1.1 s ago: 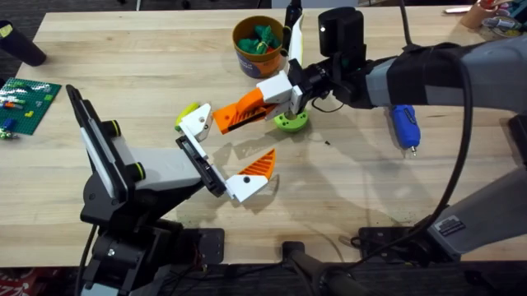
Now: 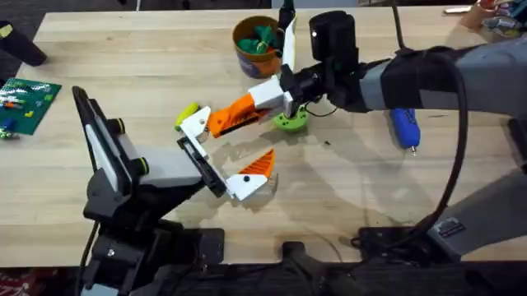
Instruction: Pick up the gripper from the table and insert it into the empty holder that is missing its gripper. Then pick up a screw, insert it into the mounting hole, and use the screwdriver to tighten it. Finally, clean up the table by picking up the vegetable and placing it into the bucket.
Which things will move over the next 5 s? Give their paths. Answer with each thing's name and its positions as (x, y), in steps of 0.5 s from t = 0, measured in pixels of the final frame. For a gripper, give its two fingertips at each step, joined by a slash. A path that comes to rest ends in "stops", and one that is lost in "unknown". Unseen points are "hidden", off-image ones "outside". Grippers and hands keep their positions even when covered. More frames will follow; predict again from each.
orange ribbed gripper finger: (231, 121) (228, 121) (228, 123) (229, 127) (233, 132) (240, 139) (239, 138) (238, 137) stops
left gripper: (273, 149)/(245, 109) (272, 146)/(246, 108) (273, 150)/(248, 111) (276, 159)/(252, 116) (280, 169)/(258, 123) (285, 184)/(266, 134) (285, 183)/(265, 133) (284, 181)/(264, 132) (284, 180)/(263, 131) stops
right gripper: (227, 116)/(237, 124) (224, 115)/(235, 124) (222, 116)/(233, 126) (221, 120)/(232, 130) (217, 123)/(232, 133) (210, 126)/(235, 136) (227, 129)/(245, 139) (244, 132)/(255, 142) (247, 132)/(256, 141) (246, 132)/(255, 138) (244, 130)/(253, 136)

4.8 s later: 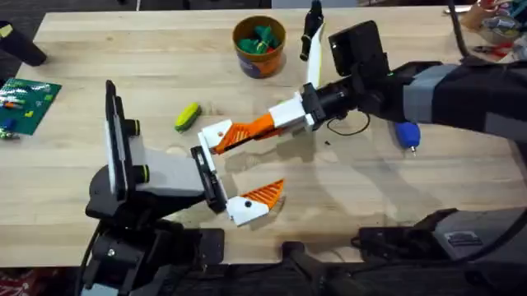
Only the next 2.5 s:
orange ribbed gripper finger: (237, 136) (232, 132) (229, 129) (231, 131) (233, 133) (235, 135)
left gripper: (285, 178)/(263, 130) (282, 172)/(258, 125) (279, 164)/(254, 120) (281, 168)/(256, 123) (282, 172)/(258, 127) (284, 176)/(260, 130)
right gripper: (246, 132)/(255, 138) (240, 127)/(249, 134) (234, 123)/(245, 132) (237, 117)/(249, 129) (241, 111)/(254, 127) (245, 104)/(258, 124)

